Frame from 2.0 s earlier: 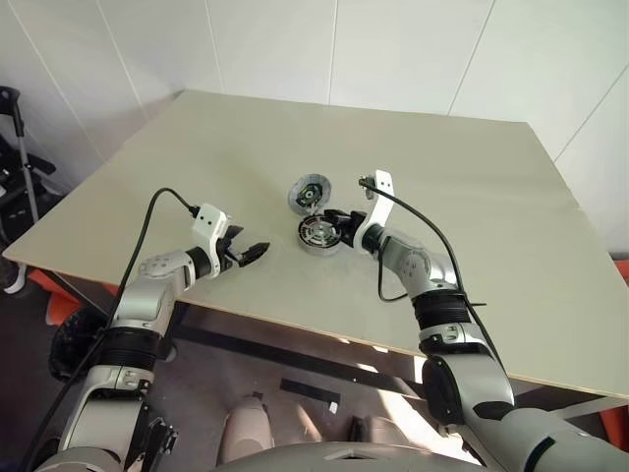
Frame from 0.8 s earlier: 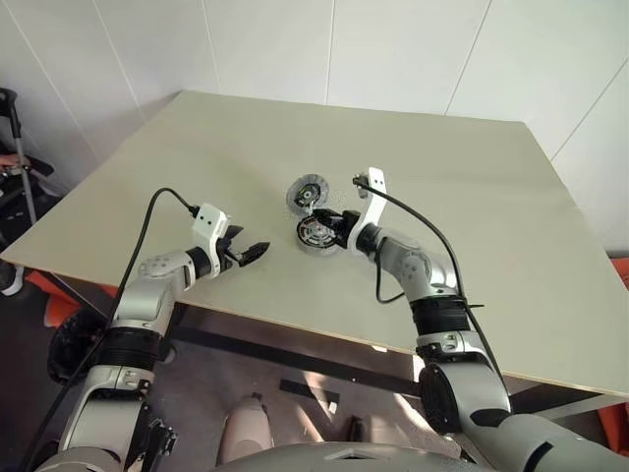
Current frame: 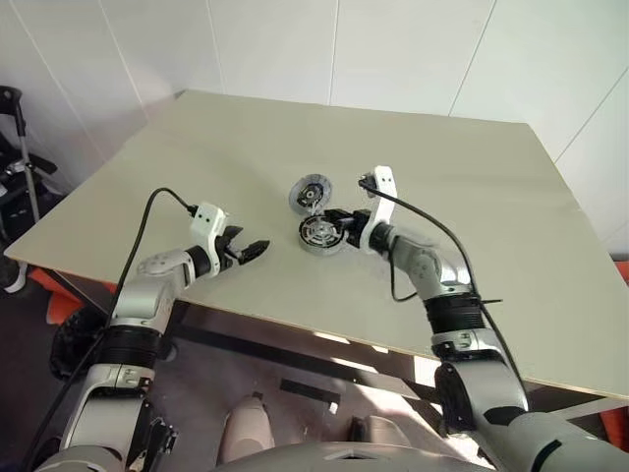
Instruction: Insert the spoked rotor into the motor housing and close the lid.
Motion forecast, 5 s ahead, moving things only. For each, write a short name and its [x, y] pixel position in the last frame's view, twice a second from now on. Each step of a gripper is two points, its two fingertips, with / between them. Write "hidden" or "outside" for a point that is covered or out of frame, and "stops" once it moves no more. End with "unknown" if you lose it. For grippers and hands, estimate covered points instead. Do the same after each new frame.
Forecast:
right gripper: [328, 221]/[323, 211] [352, 213]/[362, 210] [356, 217]/[362, 207] [345, 211]/[353, 194] [330, 228]/[344, 196] [320, 250]/[333, 216] [325, 259]/[337, 225] [323, 265]/[335, 229] [318, 264]/[331, 229] stops

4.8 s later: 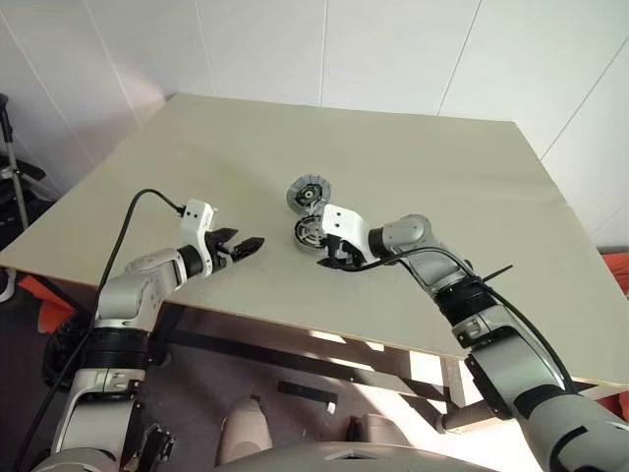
spoked rotor: [316, 231] [317, 231] [316, 231] [318, 231] [317, 231] [316, 231] [318, 231] [319, 231] [313, 234] [308, 236] [305, 238]
round silver motor housing: [316, 235] [318, 235] [317, 235] [318, 235] [317, 235] [316, 235] [318, 235] [320, 235] [314, 238] [308, 241] [306, 243]
round grey motor lid: [309, 195] [310, 195] [309, 195] [311, 195] [310, 195] [310, 195] [314, 195] [319, 194] [325, 198] [331, 202] [322, 203]
right gripper: [316, 263]/[328, 228] [312, 265]/[324, 230] [307, 266]/[318, 231] [313, 258]/[323, 224] [319, 255]/[328, 222] [319, 259]/[329, 224] [318, 256]/[327, 228] [317, 251]/[324, 232] [304, 248]/[310, 231] [291, 244]/[296, 230] [285, 251]/[292, 233]

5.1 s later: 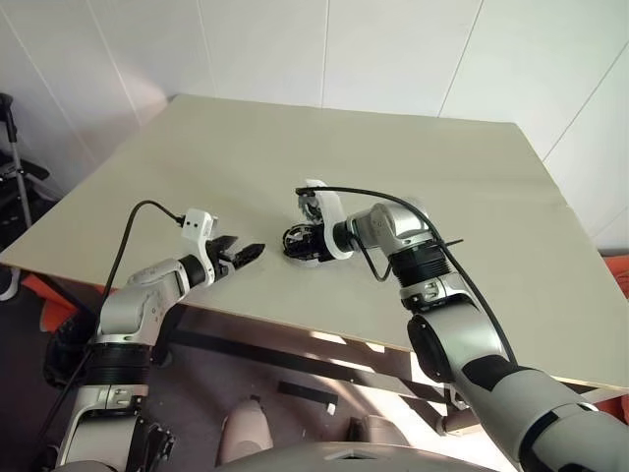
round grey motor lid: [319, 204] [323, 206] [322, 205] [321, 205] [333, 206] [332, 207] [330, 207] [331, 206] [326, 210] stops
right gripper: [284, 253]/[291, 234] [284, 233]/[296, 218] [314, 274]/[323, 239] [313, 271]/[322, 237] [309, 260]/[316, 243] [307, 260]/[314, 243] [291, 248]/[296, 234] [282, 239]/[287, 227] [270, 245]/[279, 230] [244, 215]/[261, 204] [325, 153]/[332, 160]

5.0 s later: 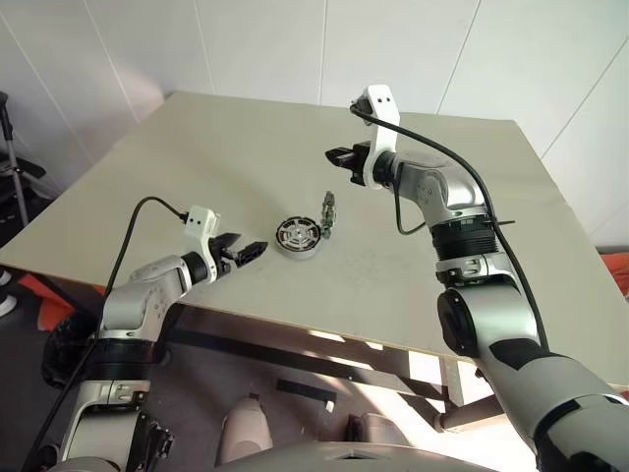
round grey motor lid: [328, 214] [327, 214] [327, 214] [308, 215] [306, 217] [304, 219] [300, 223] [296, 230] stops
left gripper: [268, 243]/[242, 235] [264, 238]/[238, 227] [267, 238]/[242, 226] [269, 245]/[244, 233] [269, 245]/[244, 233] [269, 245]/[244, 233] [267, 244]/[243, 232] [261, 241]/[235, 230] [255, 239]/[230, 229] stops
right gripper: [325, 153]/[332, 160] [356, 221]/[361, 233] [333, 219]/[337, 232] [314, 250]/[320, 264] [307, 232]/[312, 246] [299, 214]/[304, 229] [294, 213]/[299, 227] [297, 223]/[302, 236] [295, 228]/[303, 235] [284, 230]/[302, 224] [273, 236]/[299, 218]

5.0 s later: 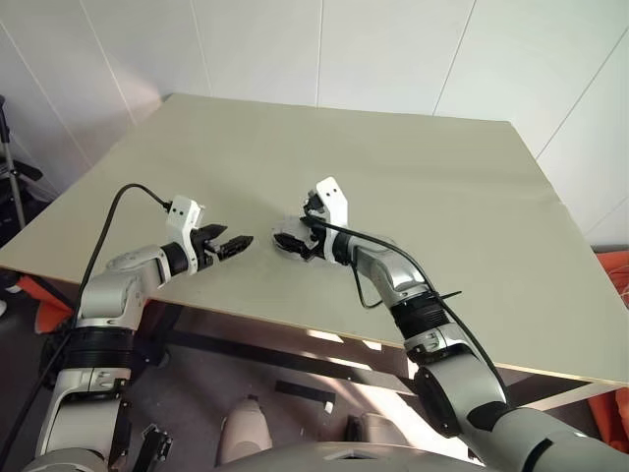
left gripper: [254, 237]/[228, 227] [255, 240]/[230, 230] [255, 245]/[231, 235] [256, 245]/[232, 234] [256, 244]/[231, 234] [255, 244]/[231, 234] [255, 244]/[231, 234] [255, 241]/[231, 232] [261, 234]/[237, 227] [266, 220]/[242, 217] [266, 211]/[251, 210]

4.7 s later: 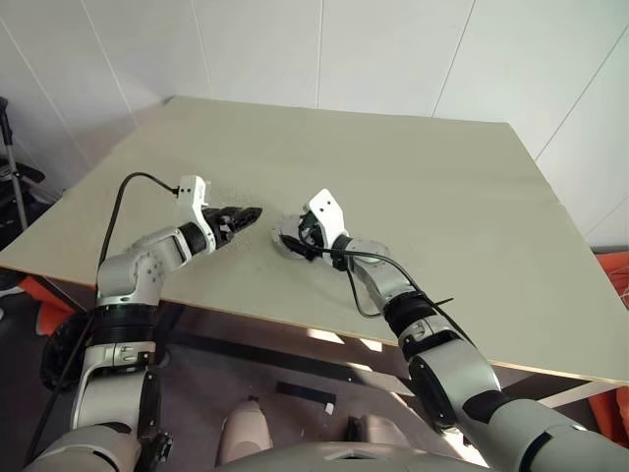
round grey motor lid: [294, 234] [294, 233] [294, 233] [297, 232] [301, 230] [303, 229] stops
left gripper: [262, 208]/[243, 208] [269, 213]/[256, 211] [276, 218]/[269, 215] [282, 226]/[277, 222] stops
right gripper: [279, 235]/[300, 216] [279, 234]/[300, 216] [279, 234]/[300, 216] [280, 234]/[300, 215] [282, 232]/[303, 213] [284, 232]/[306, 211] [285, 229]/[309, 208] [280, 227]/[306, 206] [287, 231]/[305, 216] [294, 234]/[305, 226] [299, 235]/[305, 231]

